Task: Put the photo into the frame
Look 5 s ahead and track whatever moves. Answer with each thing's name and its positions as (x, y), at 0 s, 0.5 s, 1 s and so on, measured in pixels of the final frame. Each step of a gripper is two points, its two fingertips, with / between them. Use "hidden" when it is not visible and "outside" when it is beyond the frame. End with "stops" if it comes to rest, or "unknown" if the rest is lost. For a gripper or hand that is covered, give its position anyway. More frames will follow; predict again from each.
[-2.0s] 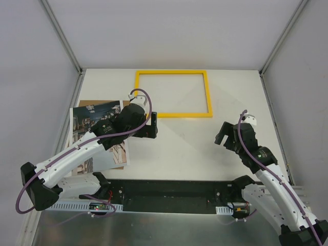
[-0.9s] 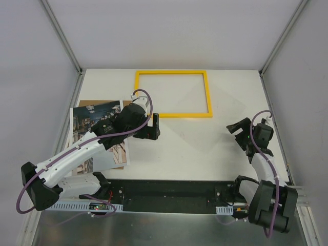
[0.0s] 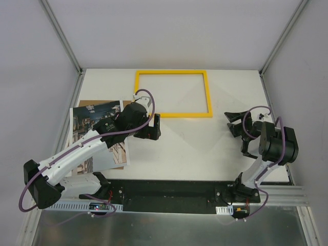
clear plastic pane: (203, 114) (203, 114) (203, 114) (203, 113) (202, 109) (202, 100) (199, 99) (195, 98) (192, 97) (193, 93) (193, 89)
robot's left gripper: (141, 129)/(160, 133) (141, 128)/(160, 132) (143, 127)/(162, 131) (147, 125)/(165, 128) (147, 110)/(164, 109) (150, 99)/(165, 95) (162, 99)/(172, 95) (168, 95)/(173, 92) (169, 97)/(172, 93) (170, 99)/(170, 96) (167, 94)/(167, 92)
robot's right gripper: (226, 112)/(228, 123) (221, 110)/(222, 119) (219, 117)/(220, 120) (218, 116)/(218, 117) (219, 110)/(219, 110) (223, 92)/(223, 92) (218, 95)/(218, 95) (216, 95)/(216, 95) (213, 92)/(213, 92) (214, 89)/(214, 89) (220, 83)/(220, 83)

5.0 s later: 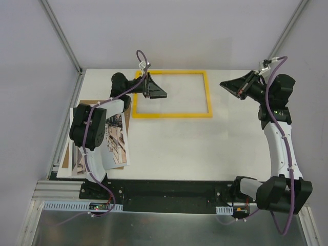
yellow wooden picture frame: (173, 94) (173, 94) (173, 94) (173, 94) (173, 94) (173, 94) (173, 94) (175, 96) (182, 102) (192, 108) (197, 113)
clear plastic pane: (193, 89) (188, 91) (182, 91) (156, 95) (142, 96) (119, 93) (110, 92) (108, 92) (107, 93) stops
robot's left gripper: (167, 94)/(167, 92) (166, 91)/(166, 90) (165, 93)/(165, 93) (155, 89)/(155, 89) (137, 92)/(137, 92) (112, 83)/(112, 82) (99, 80)/(99, 80) (98, 81)/(99, 80) (98, 82)/(98, 81) (98, 84)/(99, 84) (99, 86)/(100, 85)
robot's right gripper: (220, 83)/(220, 83) (218, 85)/(218, 85) (218, 82)/(218, 86) (217, 90)/(225, 97) (194, 108)/(209, 107) (170, 116)/(180, 107) (169, 120)/(178, 111) (171, 122)/(178, 114) (176, 127)/(181, 123) (179, 132)/(184, 130) (175, 132)/(180, 130)

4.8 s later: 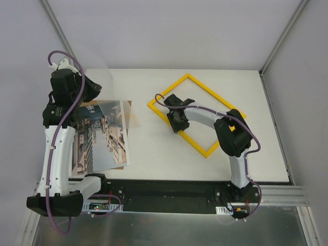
yellow wooden picture frame: (197, 112) (196, 115) (195, 116) (190, 117) (182, 109) (163, 100) (166, 100) (169, 101) (172, 102) stops
clear plastic pane: (108, 95) (109, 95) (109, 95) (108, 95) (108, 95) (111, 95) (129, 96) (146, 99) (155, 101) (161, 102) (163, 102)
robot's left gripper: (99, 86)/(100, 85) (100, 87)/(100, 86) (100, 87)/(101, 87) (99, 88)/(100, 87) (98, 87)/(99, 86) (103, 87)/(103, 87) (121, 88)/(122, 88) (143, 94)/(143, 94) (154, 97)/(155, 97) (160, 99)/(161, 99) (164, 99)/(165, 99)
robot's right gripper: (177, 133)/(182, 131) (172, 131)/(176, 130) (168, 133)/(175, 130) (168, 132)/(170, 131) (159, 105)/(162, 105) (149, 81)/(151, 83) (158, 80)/(159, 82) (165, 81)/(166, 83) (169, 80)/(170, 85) (174, 82)/(176, 89) (177, 76)/(184, 81)

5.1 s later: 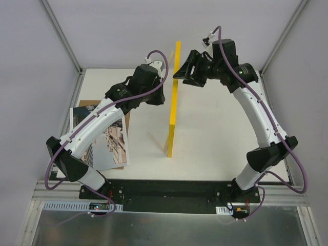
yellow wooden picture frame: (174, 102) (172, 102) (173, 102) (172, 102) (171, 103) (176, 103) (174, 104) (178, 109) (182, 115) (176, 120) (171, 125)
clear plastic pane: (164, 102) (164, 102) (165, 103) (165, 103) (166, 103) (166, 103) (166, 103) (156, 101) (147, 100) (143, 98) (143, 95)
robot's left gripper: (164, 99)/(165, 99) (164, 99)/(165, 99) (165, 99)/(165, 99) (165, 99)/(166, 100) (165, 99)/(166, 100) (165, 99)/(166, 99) (165, 99)/(166, 99) (162, 99)/(162, 99) (145, 92)/(145, 92) (135, 87)/(135, 87) (137, 86)/(138, 85)
robot's right gripper: (175, 77)/(184, 82) (173, 83)/(185, 85) (173, 84)/(186, 86) (170, 85)/(185, 86) (170, 85)/(184, 86) (172, 85)/(186, 86) (171, 89)/(185, 89) (187, 93)/(192, 93) (203, 107)/(207, 108) (197, 127)/(200, 128) (197, 129)/(204, 132)

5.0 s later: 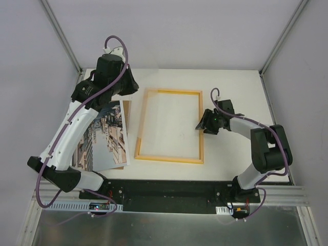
clear plastic pane: (143, 95) (155, 103) (164, 115) (169, 121) (171, 123) stops
robot's left gripper: (137, 86)/(138, 85) (144, 89)/(145, 89) (149, 102)/(150, 102) (153, 104)/(153, 103) (154, 104)/(155, 104) (156, 104)/(156, 103) (158, 105)/(158, 105) (159, 107)/(159, 106) stops
robot's right gripper: (197, 128)/(204, 131) (201, 126)/(213, 132) (205, 117)/(216, 124) (203, 114)/(212, 122) (202, 114)/(211, 122) (201, 112)/(211, 121) (202, 111)/(211, 120) (202, 109)/(212, 119) stops

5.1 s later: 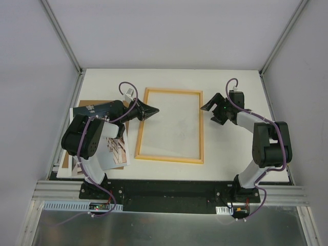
robot's left gripper: (158, 109)/(159, 108) (159, 109)/(159, 109) (159, 110)/(159, 110) (160, 111)/(160, 111) (161, 110)/(161, 110) (161, 112)/(161, 112) (160, 115)/(162, 113) (160, 116)/(162, 113) (156, 118)/(161, 114) (153, 119)/(159, 115) (149, 118)/(156, 115)
robot's right gripper: (202, 108)/(211, 118) (201, 110)/(211, 119) (199, 111)/(209, 120) (197, 111)/(207, 120) (197, 110)/(207, 119) (197, 110)/(207, 119) (197, 110)/(207, 119) stops

